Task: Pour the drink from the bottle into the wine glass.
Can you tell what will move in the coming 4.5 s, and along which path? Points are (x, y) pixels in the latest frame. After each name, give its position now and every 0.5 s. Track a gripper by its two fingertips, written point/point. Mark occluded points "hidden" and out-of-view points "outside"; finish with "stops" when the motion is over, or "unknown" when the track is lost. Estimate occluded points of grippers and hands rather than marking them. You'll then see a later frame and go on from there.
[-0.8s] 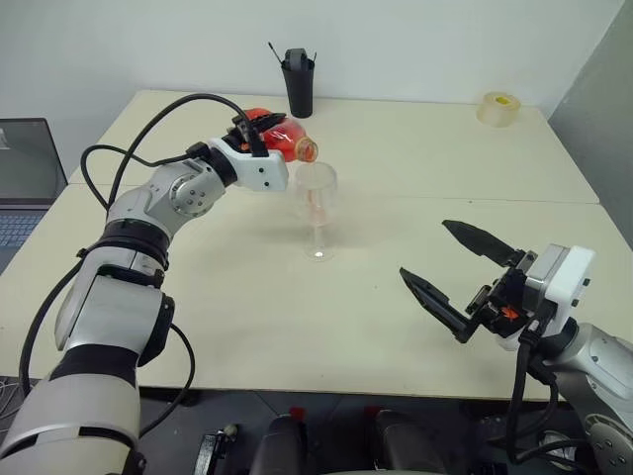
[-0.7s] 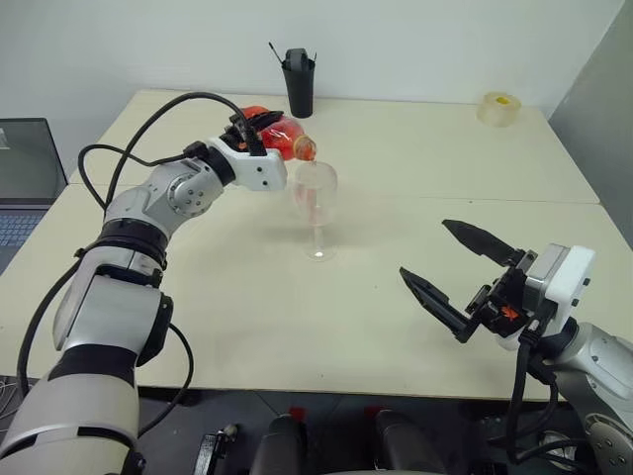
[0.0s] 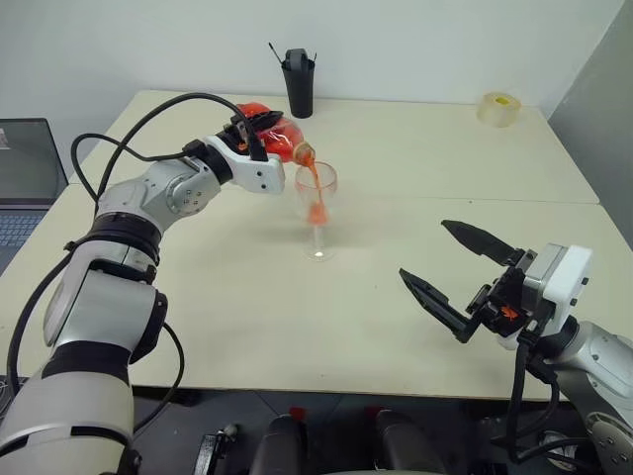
clear bottle with red drink: (270, 132) (266, 130) (262, 128) (264, 129) (255, 146) (193, 191) (176, 215) (168, 220) stops
left gripper: (284, 113)/(270, 147) (278, 110)/(267, 145) (272, 107)/(263, 142) (270, 108)/(263, 145) (250, 129)/(256, 160) (176, 184)/(216, 187) (164, 210)/(207, 212) (145, 216)/(194, 219) (138, 220)/(185, 224) (116, 193)/(166, 209)
right gripper: (400, 269)/(441, 222) (399, 268)/(440, 221) (398, 266)/(439, 221) (395, 266)/(435, 220) (380, 249)/(419, 200) (331, 220)/(362, 178) (308, 244)/(336, 203) (304, 244)/(330, 205) (308, 240)/(333, 200) (320, 243)/(340, 200)

